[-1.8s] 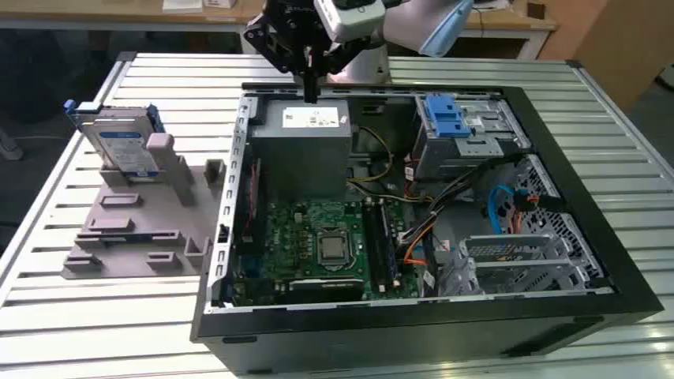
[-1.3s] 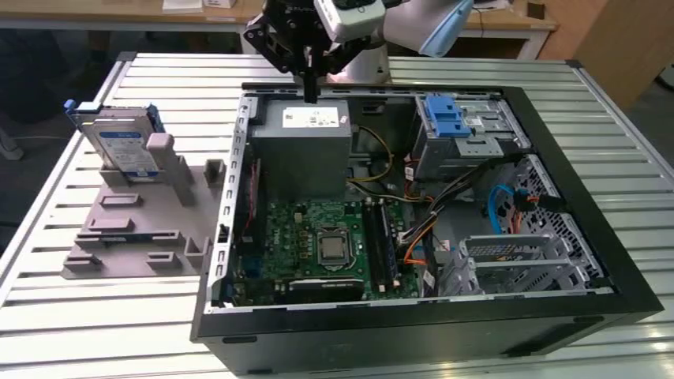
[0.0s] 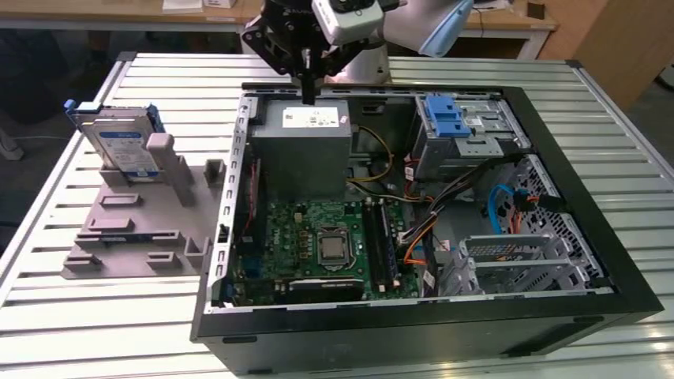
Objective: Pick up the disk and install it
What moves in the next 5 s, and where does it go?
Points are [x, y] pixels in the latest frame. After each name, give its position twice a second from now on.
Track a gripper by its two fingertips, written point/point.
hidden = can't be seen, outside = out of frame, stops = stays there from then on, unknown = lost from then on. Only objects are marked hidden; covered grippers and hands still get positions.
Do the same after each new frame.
gripper: [313, 103]/[313, 103] [311, 105]/[311, 105] [306, 109]/[306, 109] [305, 109]/[304, 109] [301, 109]/[300, 109] [293, 110]/[293, 110] [286, 110]/[285, 110] [278, 110]/[277, 110] [269, 110]/[269, 110] [259, 109]/[259, 109] [252, 109]/[251, 109]

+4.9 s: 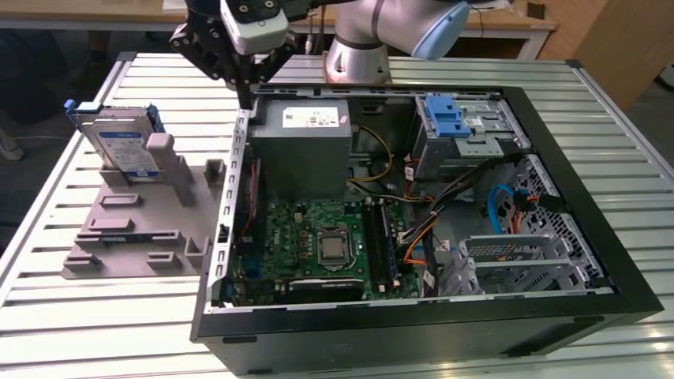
gripper: [253, 109]/[253, 109] [247, 108]/[247, 108] [242, 108]/[241, 108] [236, 108]/[236, 108] [229, 108]/[229, 108] [221, 107]/[221, 107] [212, 106]/[211, 106] [203, 103]/[202, 103] [196, 102]/[196, 102] [190, 101]/[190, 101] [183, 101]/[183, 101]

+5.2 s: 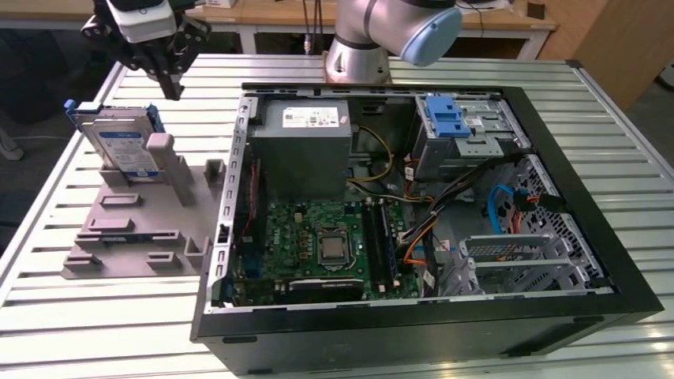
gripper: [180, 101]/[180, 101] [174, 100]/[173, 100] [167, 100]/[166, 100] [158, 99]/[157, 99] [147, 98]/[147, 98] [138, 97]/[138, 97] [132, 96]/[132, 96] [125, 96]/[125, 96] [118, 95]/[118, 95] [113, 94]/[112, 94] [104, 94]/[104, 94]

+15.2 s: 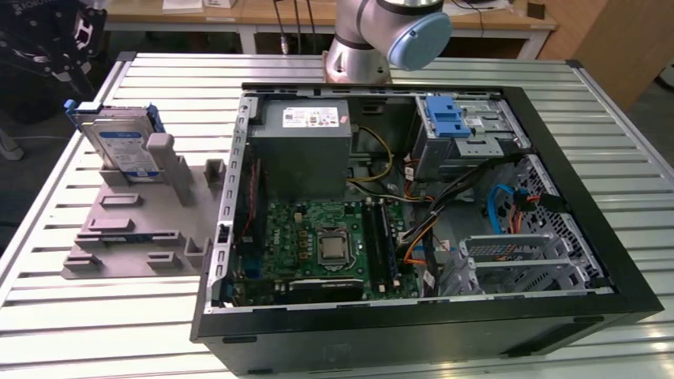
gripper: [90, 97]/[90, 97] [90, 97]/[90, 98] [90, 98]/[90, 98] [91, 99]/[91, 99] [91, 99]/[91, 100] [91, 100]/[91, 100] [91, 101]/[91, 101] [89, 102]/[89, 102] [86, 102]/[85, 102] [88, 101]/[85, 104] [94, 97]/[83, 110]

